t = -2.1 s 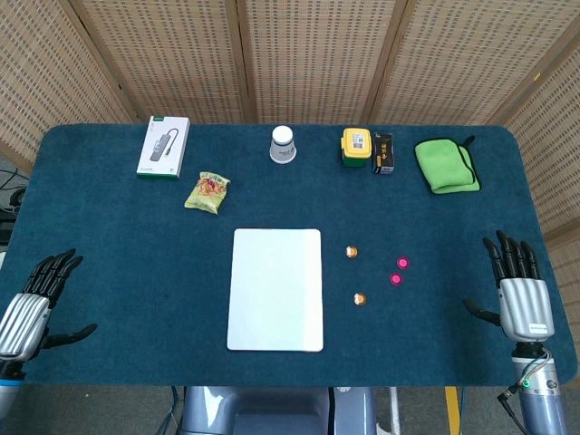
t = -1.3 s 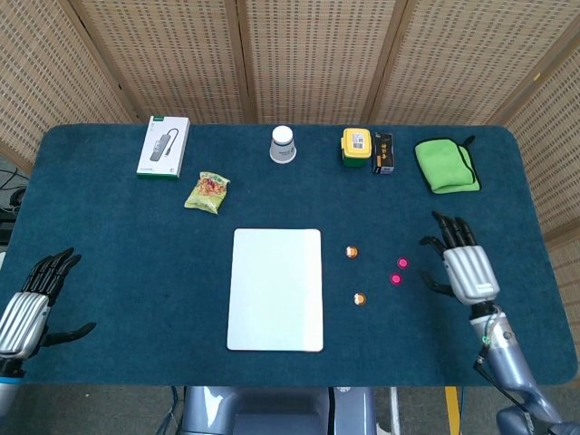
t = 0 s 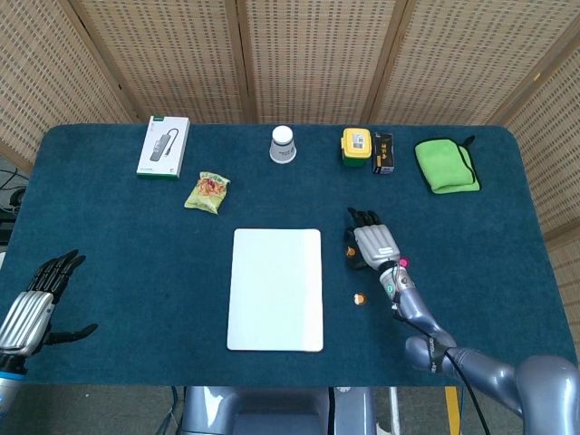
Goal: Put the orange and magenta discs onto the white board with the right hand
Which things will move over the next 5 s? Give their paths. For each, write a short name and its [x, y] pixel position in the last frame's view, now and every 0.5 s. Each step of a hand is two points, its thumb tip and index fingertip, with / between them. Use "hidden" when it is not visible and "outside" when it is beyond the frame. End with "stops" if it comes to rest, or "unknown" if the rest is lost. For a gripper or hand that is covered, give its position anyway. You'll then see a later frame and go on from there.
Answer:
orange disc: [352, 252] [351, 255] [343, 254] [292, 252] [272, 259] stops
right robot hand: [349, 259]/[346, 244] [354, 262]/[352, 247] [346, 261]/[343, 247] [294, 259]/[293, 245] [277, 270]/[266, 222] [356, 262]/[350, 231] [392, 271]/[391, 248] [399, 272]/[398, 249] [398, 271]/[397, 251] [400, 271]/[399, 254] [399, 270]/[398, 256]

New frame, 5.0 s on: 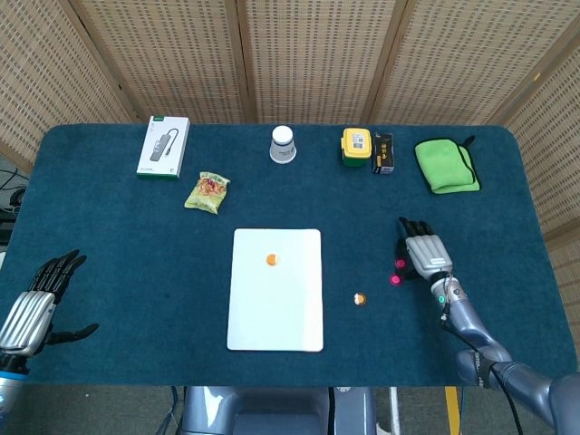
magenta disc: [400, 264] [362, 255] [315, 252] [303, 258] stops
magenta disc: [395, 279] [395, 279] hidden [395, 279] [395, 279] [395, 279] [395, 279] [395, 279] [395, 279] [395, 280] [379, 274]
right robot hand: [399, 270]/[398, 256] [362, 263]/[361, 247] [314, 260]/[312, 245] [303, 268]/[297, 241] [332, 268]/[323, 232] [378, 275]/[375, 251] [396, 286]/[393, 265] [396, 288]/[395, 269] [396, 288]/[394, 271] [395, 288]/[393, 271] [381, 284]/[379, 267]

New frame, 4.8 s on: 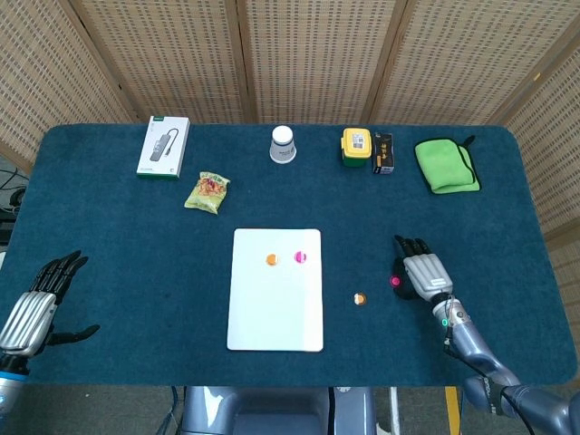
magenta disc: [394, 281] [355, 265] [321, 266] [307, 271] [306, 275] stops
orange disc: [360, 298] [360, 298] hidden hidden hidden [360, 298] [360, 298] [360, 298] [360, 298] [358, 298] [347, 292]
right robot hand: [396, 289]/[394, 273] [359, 275]/[355, 257] [323, 275]/[321, 259] [309, 279]/[305, 263] [311, 284]/[303, 261] [339, 295]/[333, 270] [357, 305]/[353, 285] [358, 307]/[354, 290] [358, 307]/[355, 291] [357, 306]/[354, 291] [347, 300]/[344, 285]

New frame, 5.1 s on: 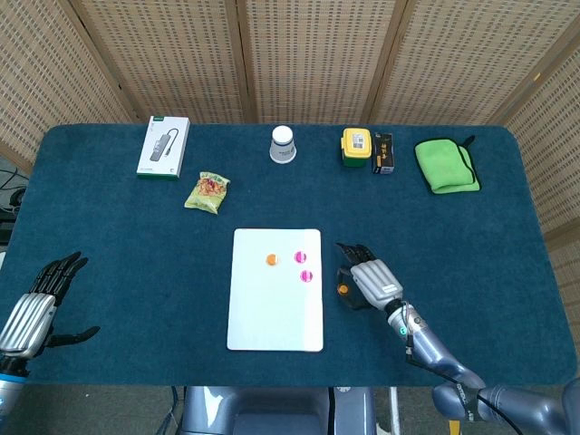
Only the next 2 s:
orange disc: [343, 289] [294, 281] [284, 278] stops
right robot hand: [343, 297]/[340, 283] [295, 289]/[290, 275] [284, 286]/[279, 273] [284, 292]/[279, 273] [283, 286]/[277, 264]

